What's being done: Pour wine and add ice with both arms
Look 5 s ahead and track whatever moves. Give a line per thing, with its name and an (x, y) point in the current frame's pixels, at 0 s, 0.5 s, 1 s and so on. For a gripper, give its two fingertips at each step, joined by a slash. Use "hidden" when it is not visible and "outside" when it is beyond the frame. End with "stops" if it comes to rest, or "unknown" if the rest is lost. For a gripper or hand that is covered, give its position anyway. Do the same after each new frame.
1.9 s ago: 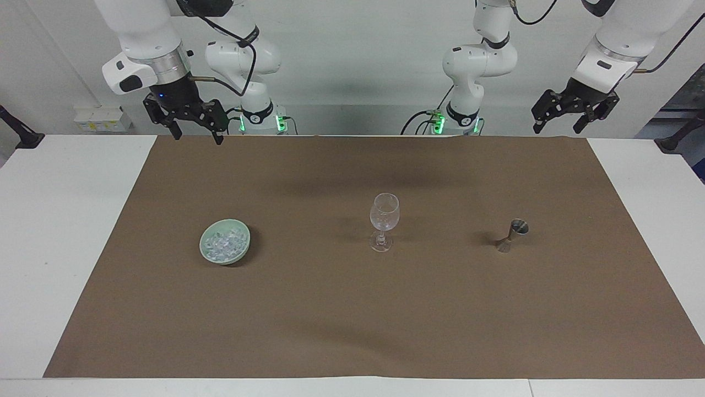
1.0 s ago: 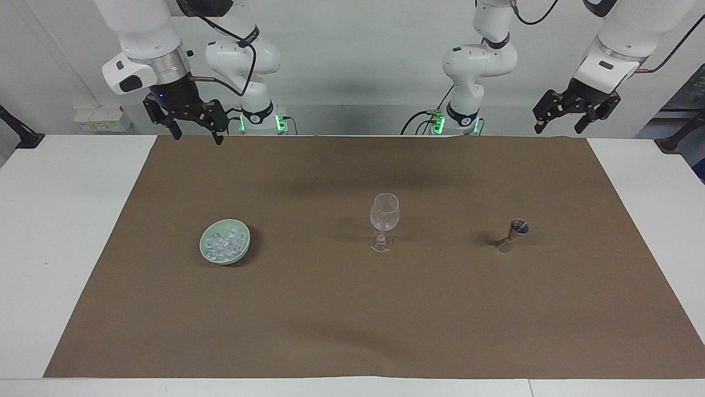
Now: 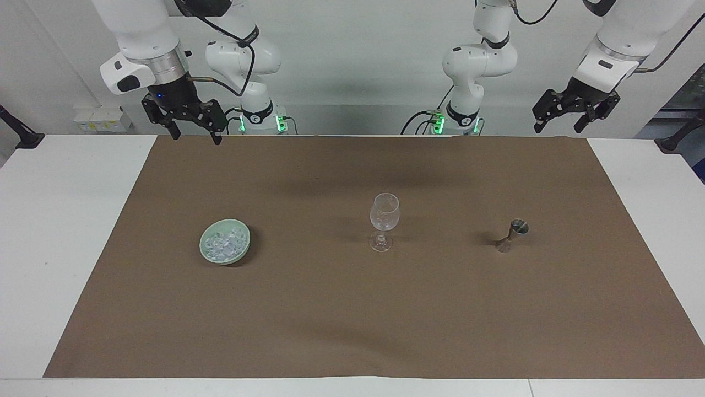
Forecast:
robot's left gripper: (540, 129)/(577, 129) (537, 128)/(575, 127) (539, 131)/(572, 126) (542, 169)/(562, 153) (561, 186)/(561, 163) (570, 216)/(559, 189) (568, 237)/(551, 209) (546, 247)/(530, 220) (534, 250)/(518, 224) (532, 255)/(515, 230) (527, 257)/(510, 231)

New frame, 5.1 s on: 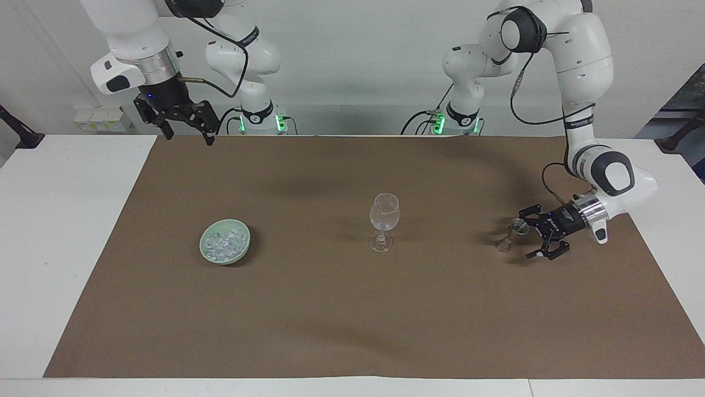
metal jigger: (512, 235) (512, 235) (512, 235) (512, 235) (512, 235) (512, 235) (512, 235) (514, 236) (517, 235) (526, 228) (535, 217)
robot's left gripper: (527, 257)/(510, 231) (524, 257)/(508, 231) (520, 256)/(505, 232) (516, 254)/(503, 234) (516, 252)/(504, 233) (515, 252)/(504, 234) (514, 250)/(506, 236) (511, 247)/(507, 240) (511, 245)/(508, 238) (522, 242)/(518, 235) (531, 230)/(527, 223)

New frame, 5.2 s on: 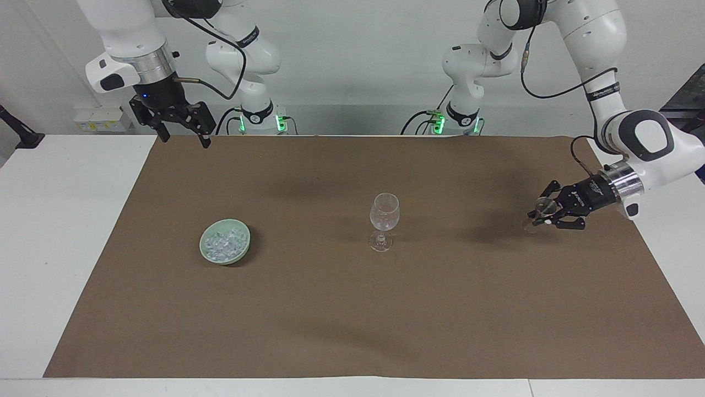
metal jigger: (539, 213) (529, 212) (481, 205) (449, 198) (426, 195) (421, 197) (417, 198) (415, 201) stops
robot's left gripper: (535, 224)/(531, 217) (518, 223)/(514, 215) (480, 217)/(477, 210) (437, 208)/(434, 201) (426, 207)/(423, 200) (418, 209)/(416, 202) (415, 210)/(413, 203) (415, 212)/(412, 205) stops

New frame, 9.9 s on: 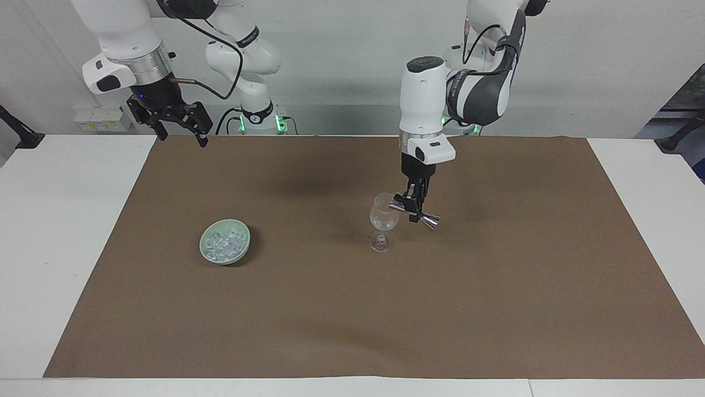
robot's left gripper: (415, 222)/(417, 217) (416, 221)/(418, 216) (414, 221)/(417, 217) (415, 222)/(417, 217) (414, 222)/(417, 217) (412, 221)/(415, 216) (412, 221)/(415, 216) (413, 221)/(416, 216) (413, 220)/(416, 216) (407, 218)/(410, 213) (406, 210)/(408, 204)

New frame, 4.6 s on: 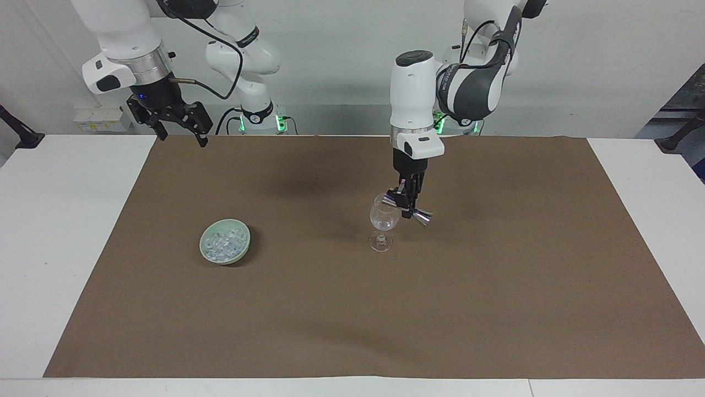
metal jigger: (407, 208) (415, 203) (433, 199) (481, 203) (499, 206) (502, 209) (505, 216) (509, 224) stops
robot's left gripper: (404, 215)/(407, 211) (410, 208)/(411, 202) (444, 208)/(443, 201) (483, 214)/(480, 207) (498, 218)/(494, 211) (497, 220)/(493, 214) (505, 228)/(500, 222) (506, 237)/(501, 231) stops

